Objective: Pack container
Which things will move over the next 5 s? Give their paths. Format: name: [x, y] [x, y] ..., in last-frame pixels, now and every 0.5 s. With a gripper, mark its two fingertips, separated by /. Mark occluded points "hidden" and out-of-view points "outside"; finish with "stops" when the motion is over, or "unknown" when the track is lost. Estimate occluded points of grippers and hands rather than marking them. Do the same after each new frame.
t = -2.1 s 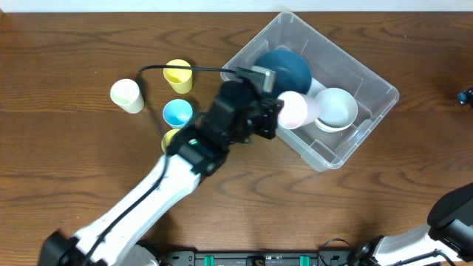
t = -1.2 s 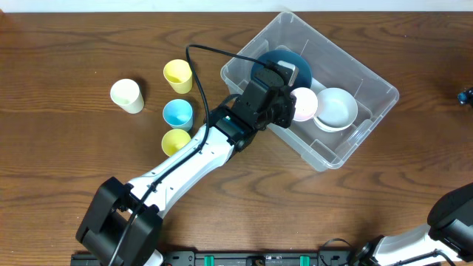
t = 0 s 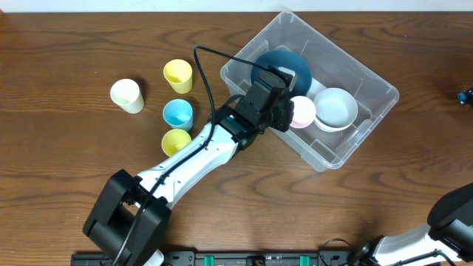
pink cup: [301, 113] [301, 119] [302, 126] stops
cream cup: [127, 96] [127, 96] [127, 96] [127, 96] [127, 96] [127, 96] [129, 98] [129, 99] [142, 52] [280, 89] [301, 111]
robot's left gripper: [288, 103]/[291, 104] [283, 97]/[298, 103] [191, 48]/[229, 50] [92, 70]/[126, 52] [84, 92]/[113, 72] [95, 106]/[123, 86] [106, 116]/[126, 102] [117, 106]/[117, 106] [134, 53]/[135, 53] [276, 87]/[277, 87] [291, 101]/[292, 102]

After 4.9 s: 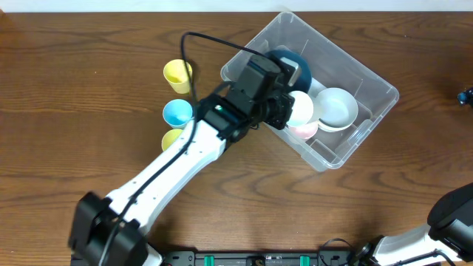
cream cup: [301, 109] [301, 116] [302, 119] stops
light blue cup: [178, 115] [178, 115] [178, 115] [178, 115] [178, 115] [178, 115] [178, 115] [172, 93] [188, 74] [279, 87] [300, 109]
robot's left gripper: [291, 100]/[291, 101] [289, 104]/[290, 105] [275, 97]/[299, 109] [141, 77]/[179, 69] [134, 113]/[168, 102] [143, 123]/[175, 113] [155, 122]/[170, 117] [162, 117]/[162, 117] [167, 62]/[168, 62] [271, 84]/[272, 85] [290, 104]/[290, 105]

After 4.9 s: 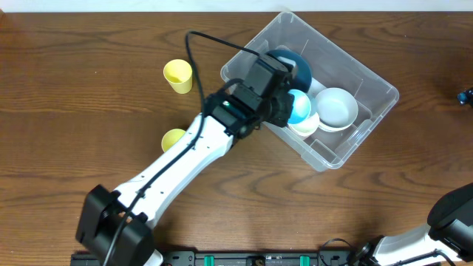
light blue cup: [299, 107] [304, 117] [308, 117] [306, 119] [306, 119] [306, 119] [306, 119] [306, 119] [306, 119] [306, 119] hidden
yellow cup: [177, 145] [177, 145] [177, 145] [177, 145] [177, 145] [177, 145] [176, 144] [175, 144] [168, 86] [296, 76] [306, 99]
robot's left gripper: [287, 101]/[287, 101] [289, 107]/[294, 109] [273, 96]/[305, 110] [151, 96]/[190, 88] [132, 136]/[169, 121] [135, 153]/[168, 136] [149, 158]/[170, 147] [162, 150]/[163, 150] [156, 88]/[157, 88] [281, 73]/[282, 73] [319, 103]/[320, 103]

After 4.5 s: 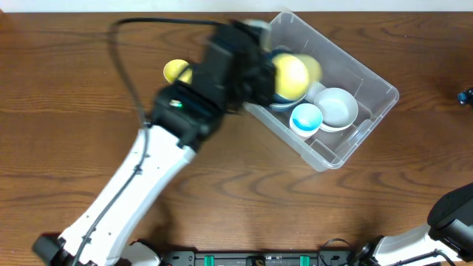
yellow cup: [296, 76] [306, 99] [317, 121] [327, 143] stops
robot's left gripper: [281, 73]/[282, 73] [319, 103]/[320, 103] [322, 120]/[323, 121] [316, 127]/[319, 130] [315, 120]/[327, 129] [281, 70]/[315, 90] [188, 47]/[226, 50] [106, 51]/[141, 37] [132, 68]/[163, 57] [156, 78]/[185, 71] [157, 79]/[175, 74]

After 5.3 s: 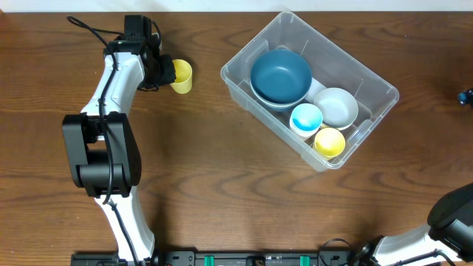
yellow cup: [178, 76] [179, 78] [174, 61] [249, 62] [312, 105] [327, 121] [329, 130] [331, 139] stops
robot's left gripper: [161, 78]/[171, 76] [166, 77]/[166, 77] [157, 57]/[158, 57] [228, 45]/[229, 46] [310, 99]/[310, 99] [317, 110]/[318, 110] [322, 120]/[324, 122] [308, 107]/[336, 130] [235, 64]/[268, 76] [208, 69]/[242, 76] [202, 80]/[236, 86]

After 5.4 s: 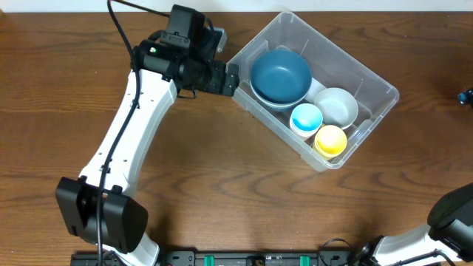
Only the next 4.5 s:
robot's left gripper: [203, 73]/[237, 81] [204, 48]/[237, 66] [169, 73]/[205, 89] [149, 111]/[190, 126] [134, 126]/[177, 134] [125, 135]/[170, 141] [114, 137]/[160, 140] [121, 141]/[164, 142] [129, 148]/[169, 150] [129, 148]/[169, 150]

